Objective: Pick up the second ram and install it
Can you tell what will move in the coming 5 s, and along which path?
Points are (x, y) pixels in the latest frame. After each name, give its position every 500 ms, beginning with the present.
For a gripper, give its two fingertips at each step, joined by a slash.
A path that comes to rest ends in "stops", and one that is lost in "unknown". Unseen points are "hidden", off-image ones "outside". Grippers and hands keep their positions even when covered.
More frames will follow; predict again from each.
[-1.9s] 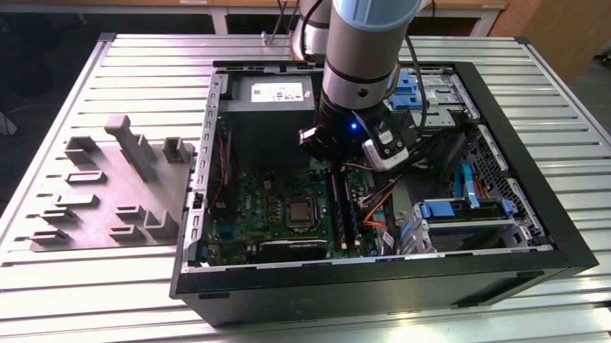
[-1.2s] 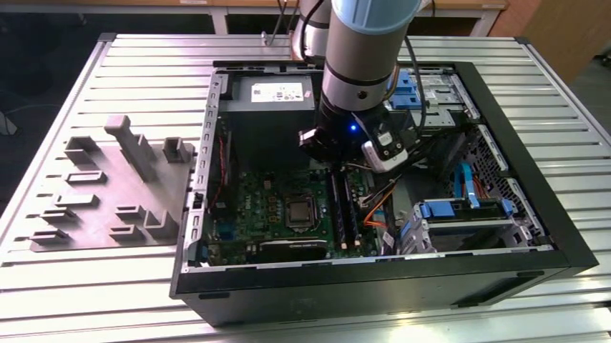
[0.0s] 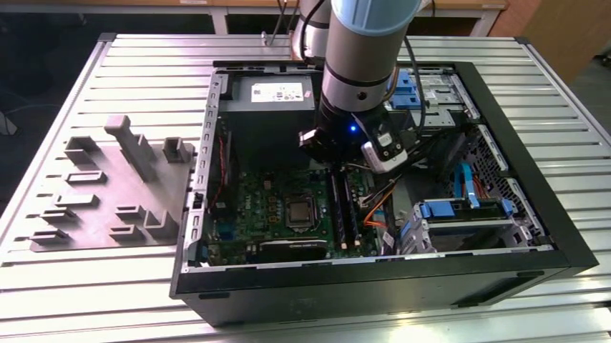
gripper: (331, 172)/(330, 172) (330, 173)/(330, 173) (330, 173)/(330, 173) (330, 173)/(330, 173) (331, 170)/(331, 170) (331, 170)/(331, 170) (332, 174)/(332, 174) (333, 179)/(333, 179) (334, 187)/(334, 187) (336, 196)/(336, 196) (337, 206)/(337, 206)

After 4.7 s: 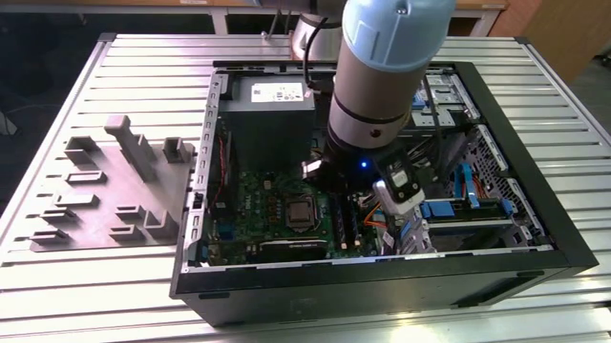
gripper: (336, 200)/(336, 200) (338, 209)/(338, 209) (339, 215)/(339, 215) (339, 218)/(339, 218) stops

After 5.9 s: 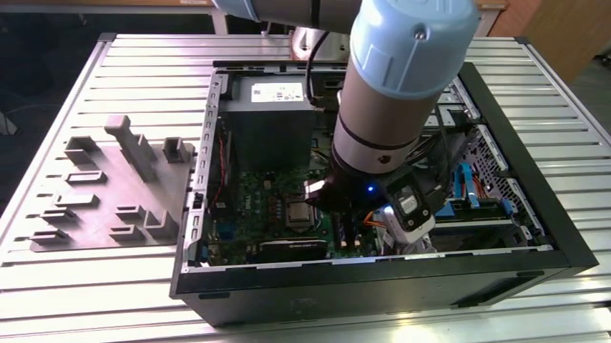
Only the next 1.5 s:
gripper: (340, 219)/(340, 219) (340, 217)/(340, 217) (340, 213)/(340, 213) (338, 203)/(338, 203)

